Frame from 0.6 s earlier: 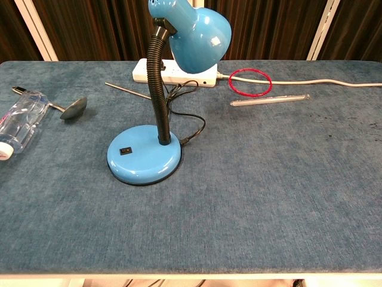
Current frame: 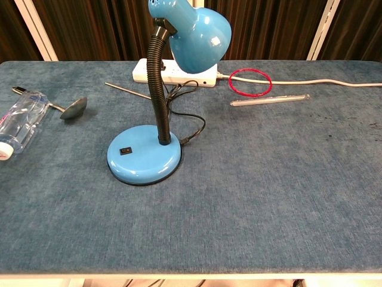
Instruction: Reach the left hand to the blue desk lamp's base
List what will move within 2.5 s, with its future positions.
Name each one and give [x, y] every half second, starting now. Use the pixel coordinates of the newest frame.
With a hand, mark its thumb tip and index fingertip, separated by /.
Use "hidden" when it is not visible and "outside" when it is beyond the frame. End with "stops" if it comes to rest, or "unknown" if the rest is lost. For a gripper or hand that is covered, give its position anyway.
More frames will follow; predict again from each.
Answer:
left robot hand: outside [5, 158]/[52, 114] [69, 178]/[113, 139] [81, 181]/[123, 151] stops

